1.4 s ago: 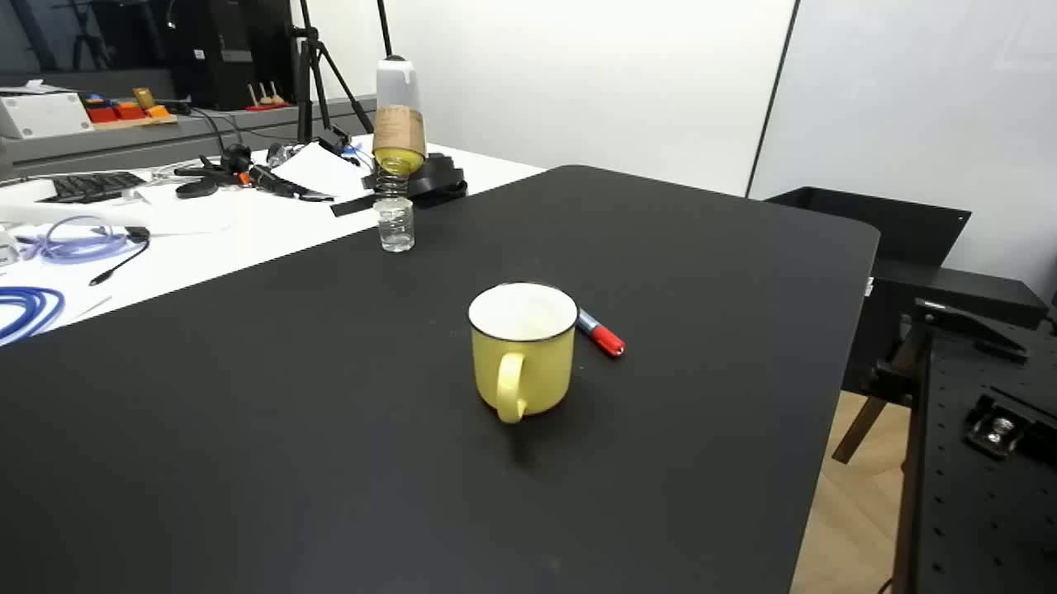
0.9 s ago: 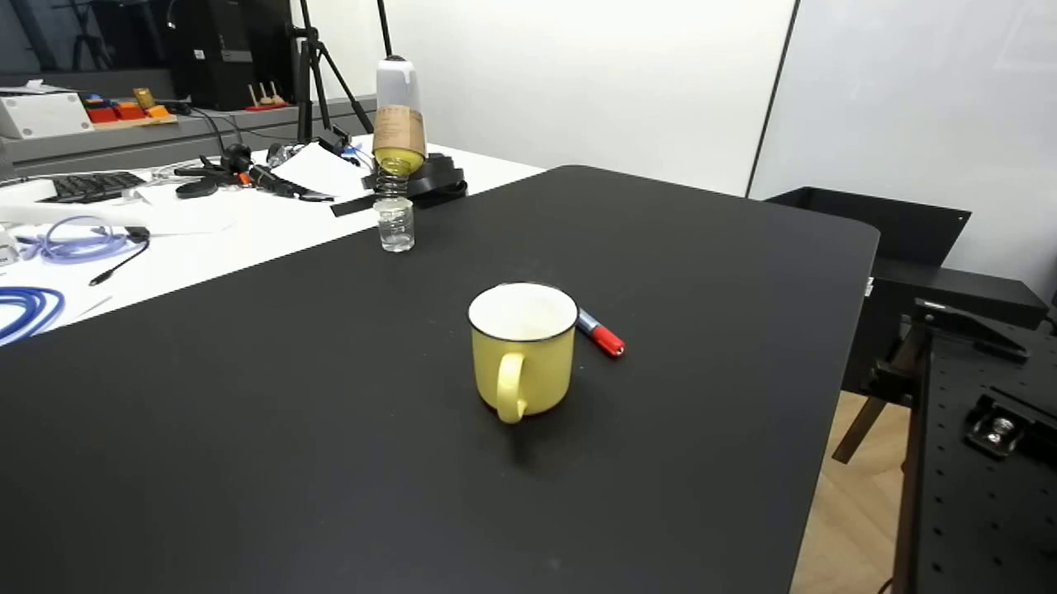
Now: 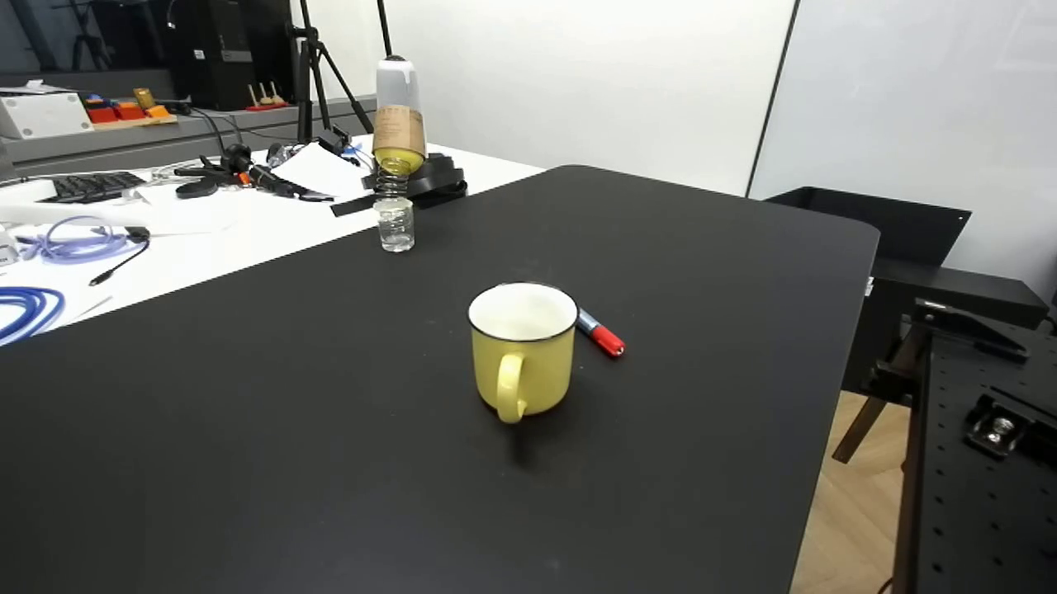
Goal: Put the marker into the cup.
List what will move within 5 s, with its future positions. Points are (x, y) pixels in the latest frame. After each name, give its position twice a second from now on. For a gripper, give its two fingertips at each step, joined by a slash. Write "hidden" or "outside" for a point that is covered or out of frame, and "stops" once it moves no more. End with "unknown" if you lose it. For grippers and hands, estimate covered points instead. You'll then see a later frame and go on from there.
gripper: outside outside outside (740, 52)/(678, 49) (670, 135)/(611, 140) (608, 218)/(547, 230) (600, 244)/(539, 258) (618, 267)/(557, 283) (634, 289)/(571, 303) (632, 304)/(568, 318) (617, 320)/(583, 328)

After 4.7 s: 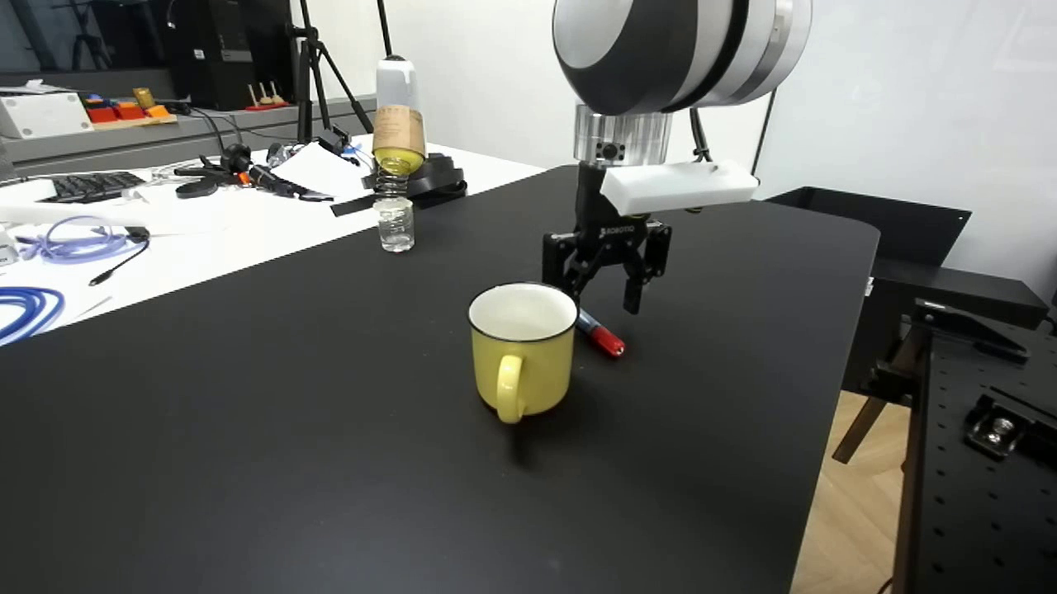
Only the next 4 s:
red-capped marker: (588, 322) (596, 320) (588, 303) (576, 248) (569, 222) (568, 237) (565, 252) (557, 277) (550, 317)
gripper: (629, 311)/(573, 323) (611, 323)/(588, 329) (597, 317)/(583, 321) (592, 249)/(578, 255) (567, 206)/(555, 211) (576, 226)/(566, 229) (578, 263)/(568, 266) (571, 279)/(561, 282) (574, 281)/(553, 285)

